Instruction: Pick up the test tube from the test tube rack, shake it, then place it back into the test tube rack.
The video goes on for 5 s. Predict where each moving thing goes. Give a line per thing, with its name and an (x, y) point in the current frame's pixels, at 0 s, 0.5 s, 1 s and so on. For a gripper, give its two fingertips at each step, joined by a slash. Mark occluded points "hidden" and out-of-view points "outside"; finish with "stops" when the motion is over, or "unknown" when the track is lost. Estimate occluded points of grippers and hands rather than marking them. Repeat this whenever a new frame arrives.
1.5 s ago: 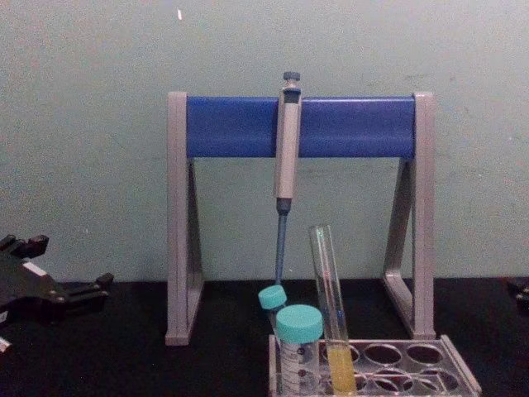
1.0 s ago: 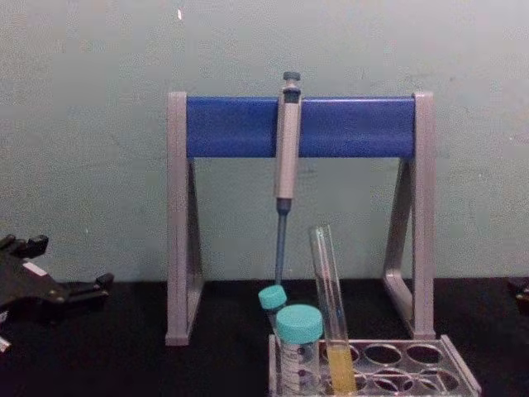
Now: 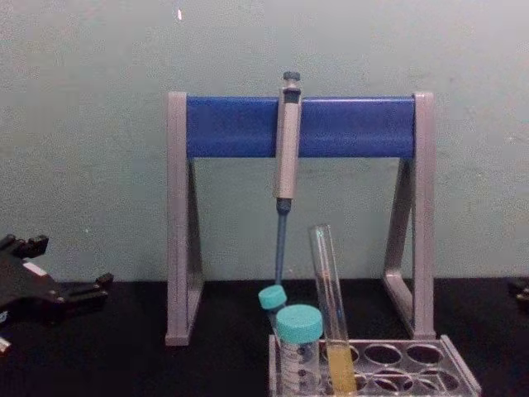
robot's right gripper: (514, 284)/outside (514, 284)/outside (510, 285)/outside (453, 295)/(511, 265) (369, 317)/(412, 279) (321, 302)/(362, 267) (299, 304)/(340, 271) (297, 303)/(337, 270) (301, 297)/(331, 274) (314, 289)/(324, 281) (314, 289)/(324, 281)

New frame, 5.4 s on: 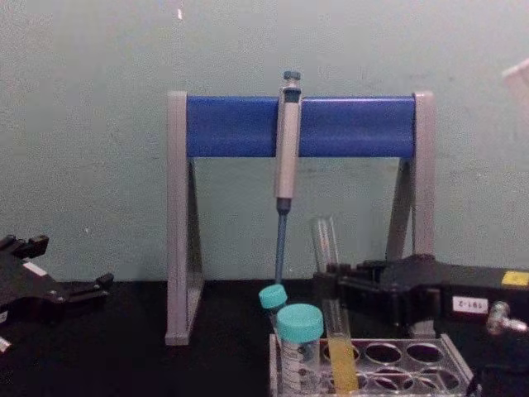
glass test tube with yellow liquid: (337, 321) (350, 304) (371, 248) (379, 217) (401, 208) (405, 233) (366, 216) (382, 213) (412, 230) (378, 220) (372, 204)
robot's right gripper: (318, 281)/(328, 273) (339, 261)/(348, 254) (365, 186)/(375, 180) (373, 162)/(383, 157) (392, 161)/(403, 156) (408, 184)/(418, 179) (358, 165)/(369, 160) (375, 164)/(386, 160) (411, 179)/(421, 174) (364, 172)/(374, 167) (364, 155)/(374, 150)

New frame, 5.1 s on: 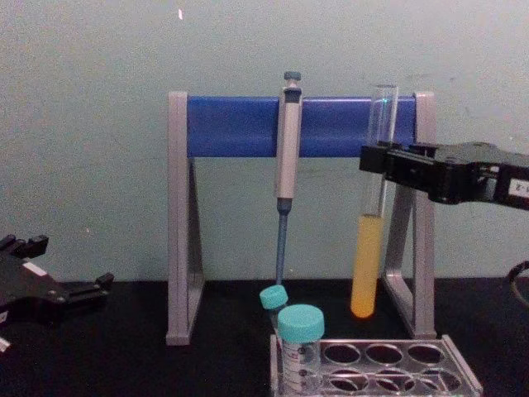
glass test tube with yellow liquid: (373, 201) (418, 214) (374, 232) (370, 211) (370, 202) (372, 203) (373, 218) (369, 245) (361, 264) (352, 284) (350, 301)
robot's right gripper: (367, 154)/(378, 149) (409, 166)/(420, 161) (365, 179)/(375, 173) (357, 155)/(368, 151) (363, 155)/(375, 151) (364, 154)/(376, 149) (370, 164)/(379, 159) (359, 199)/(369, 192) (347, 216)/(357, 208) (342, 238)/(352, 230) (339, 259)/(349, 252)

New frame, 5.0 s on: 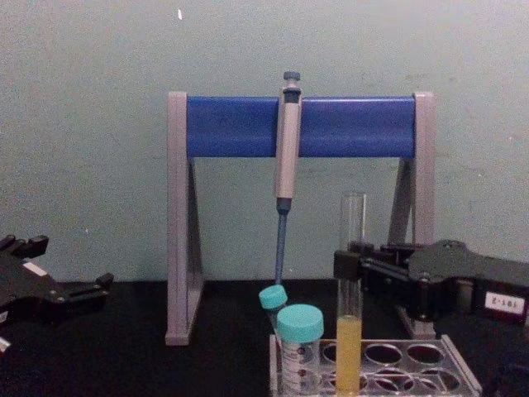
glass test tube with yellow liquid: (350, 301) (349, 323) (346, 325) (343, 327) stops
robot's right gripper: (339, 259)/(349, 252) (338, 282)/(348, 274) (338, 289)/(348, 281) (333, 290)/(350, 277) (322, 297)/(358, 270) (320, 300)/(362, 268) (371, 154)/(422, 134) (477, 158)/outside (483, 291)/outside (477, 344)/outside (476, 348)/outside

